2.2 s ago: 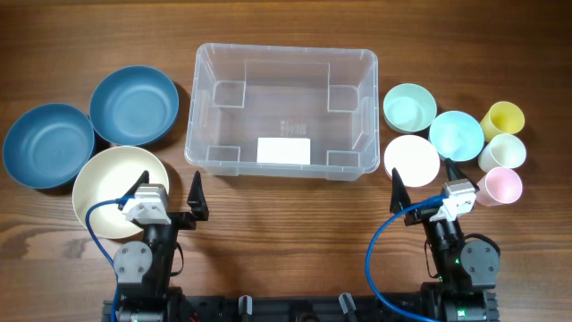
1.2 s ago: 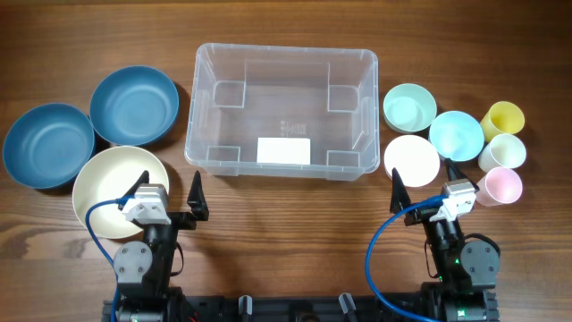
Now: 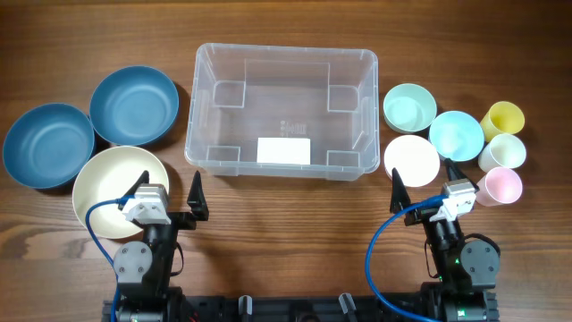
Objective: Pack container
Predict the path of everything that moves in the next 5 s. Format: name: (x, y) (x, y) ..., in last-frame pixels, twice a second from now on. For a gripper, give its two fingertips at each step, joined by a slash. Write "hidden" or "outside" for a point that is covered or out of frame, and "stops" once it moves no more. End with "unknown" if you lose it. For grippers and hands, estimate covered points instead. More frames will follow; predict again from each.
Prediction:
robot's left gripper: (148, 172)/(196, 172) (148, 172)/(196, 172) (148, 172)/(196, 172) (148, 172)/(196, 172) (162, 168)/(207, 173) (115, 167)/(164, 150) (95, 153)/(146, 128) (65, 205)/(95, 160) (62, 208)/(82, 168) (95, 237)/(117, 195) (101, 250)/(123, 209)

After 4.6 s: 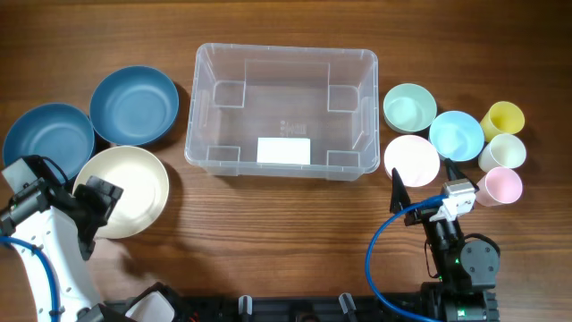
cream bowl: (121, 191) (121, 191) (121, 191) (121, 191) (122, 191) (126, 192) (123, 178) (136, 121) (222, 92) (267, 77) (266, 94)
robot's left gripper: (94, 240)/(117, 197) (101, 250)/(123, 208) (104, 245)/(120, 213) (104, 241)/(117, 215) (116, 237)/(122, 226) (125, 230)/(125, 229) (96, 227)/(96, 227) (107, 154)/(107, 154) (187, 109)/(187, 109) (223, 97)/(223, 97) (227, 111)/(227, 111)

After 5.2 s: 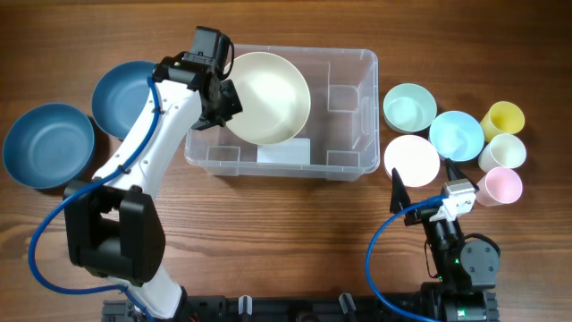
cream bowl: (265, 98) (261, 115) stops
dark blue bowl: (136, 100) (136, 100) (136, 100) (136, 100) (136, 100) (136, 100) (136, 99) (138, 97) (141, 98) (144, 99) (158, 98)
robot's left gripper: (223, 114)/(224, 113) (214, 119)/(228, 114) (211, 106)/(217, 104) (119, 122)/(139, 106) (91, 139)/(100, 119) (112, 141)/(118, 123) (119, 143)/(126, 125) (125, 137)/(128, 127) (126, 139)/(132, 126) (133, 138)/(133, 138) (124, 128)/(124, 128)

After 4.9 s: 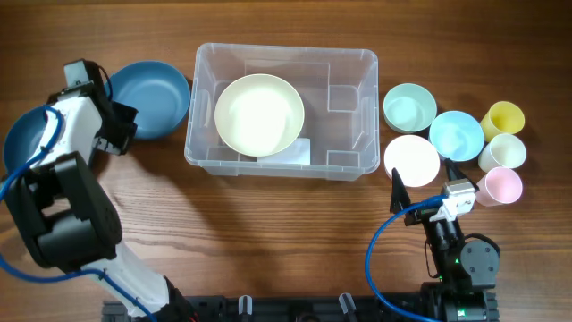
dark blue bowl: (147, 99) (203, 91) (260, 82) (269, 90) (267, 102) (264, 114) stops
robot's left gripper: (130, 136)/(130, 136) (86, 75)/(86, 75) (211, 91)/(211, 91) (226, 109)/(226, 109) (216, 113)/(234, 108) (148, 87)/(171, 75) (49, 150)/(65, 126) (68, 156)/(85, 135) (78, 158)/(102, 139) (78, 152)/(101, 137) (84, 146)/(100, 137)

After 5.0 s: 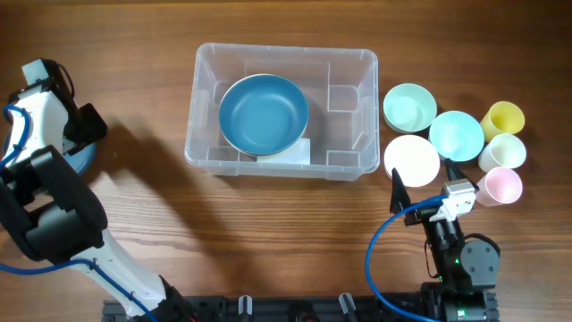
dark blue bowl: (48, 146) (49, 145) (54, 167) (59, 140) (99, 99) (217, 89) (257, 94) (259, 102) (262, 110) stops
robot's left gripper: (84, 146)/(100, 137) (90, 148)/(104, 141) (96, 144)/(98, 143) (89, 128)/(89, 128) (159, 62)/(159, 62) (281, 93)/(281, 93) (294, 104)/(299, 105) (276, 98)/(318, 110) (204, 77)/(253, 77) (65, 122)/(106, 87) (56, 126)/(96, 90)

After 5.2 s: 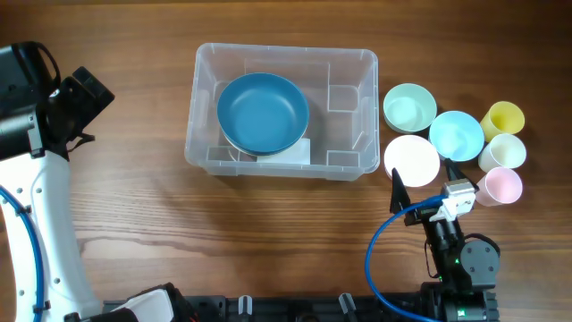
robot's right gripper: (396, 169)/(445, 160) (400, 165)/(450, 157) (440, 165)/(496, 166) (436, 121)/(490, 128) (444, 148)/(491, 171) (457, 161)/(492, 195) (427, 158)/(465, 182) (415, 169)/(450, 191) (414, 170)/(450, 191) (414, 167)/(449, 188) (416, 176)/(439, 191)

